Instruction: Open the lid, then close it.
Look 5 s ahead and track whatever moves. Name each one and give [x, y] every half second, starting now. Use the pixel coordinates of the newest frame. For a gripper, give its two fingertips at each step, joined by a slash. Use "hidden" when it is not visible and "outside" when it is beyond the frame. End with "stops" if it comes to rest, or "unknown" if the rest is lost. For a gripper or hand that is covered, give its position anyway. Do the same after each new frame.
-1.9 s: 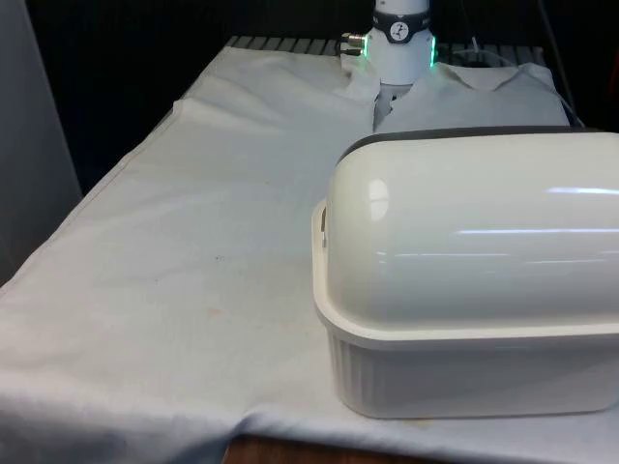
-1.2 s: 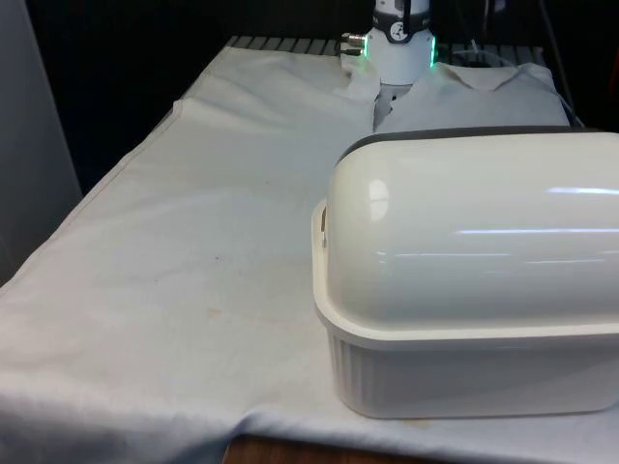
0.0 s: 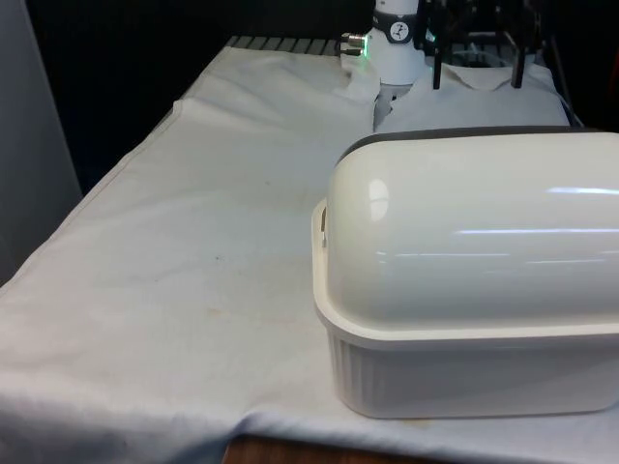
grey translucent lid with copper handle: [474, 162] [474, 162] [474, 162] [474, 162] [474, 162] [472, 161] [472, 156] [473, 149] [474, 145] [477, 146] [481, 145]
black two-finger gripper: [436, 88]/[516, 87] [431, 116]/[510, 116] [452, 136]/[484, 135] [465, 153]/[471, 153] [461, 172]/[468, 172] [457, 170]/[464, 170] [455, 157]/[462, 157] [454, 142]/[460, 142] [456, 130]/[463, 130] [463, 129]/[471, 129] [474, 129]/[483, 129]

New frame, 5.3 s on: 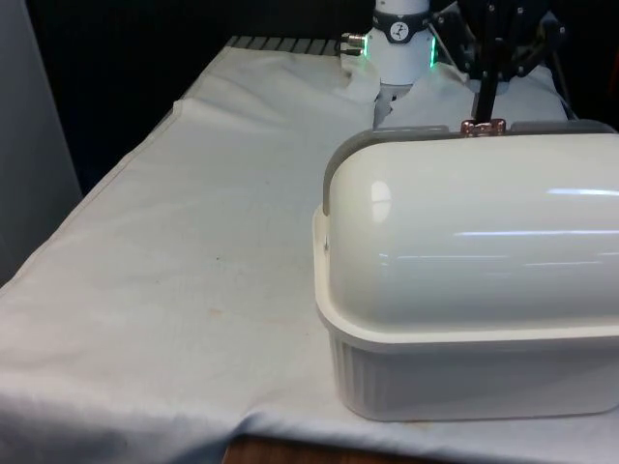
black two-finger gripper: [477, 122]/[486, 122] [470, 97]/[479, 97] [473, 96]/[482, 96] [476, 69]/[486, 69] [473, 67]/[501, 67] [470, 65]/[517, 64] [461, 59]/[537, 58] [460, 50]/[565, 51] [469, 49]/[586, 54] [481, 51]/[596, 64] [508, 64]/[573, 72]

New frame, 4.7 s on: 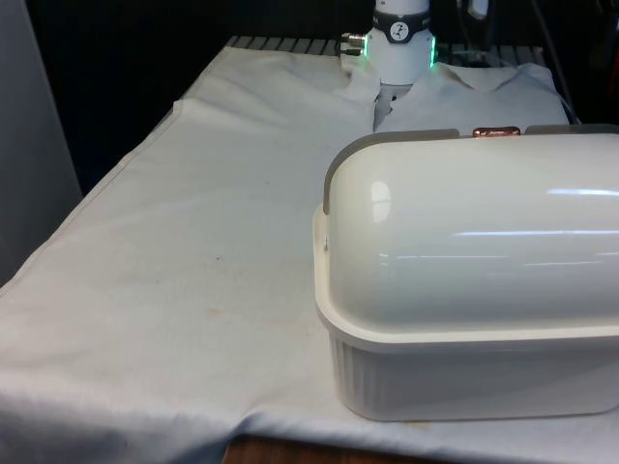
grey translucent lid with copper handle: [488, 143] [488, 143] [488, 143] [488, 143] [488, 143] [487, 142] [485, 142] [483, 141] [481, 141] [478, 145] [476, 152]
black two-finger gripper: [486, 51]/[599, 66] [523, 72]/[556, 75] [539, 107]/[551, 108] [536, 125]/[548, 126] [528, 132]/[539, 133] [517, 134]/[528, 135] [506, 134]/[516, 135] [495, 134]/[504, 135] [486, 133]/[495, 134] [479, 129]/[489, 130] [476, 120]/[484, 121]

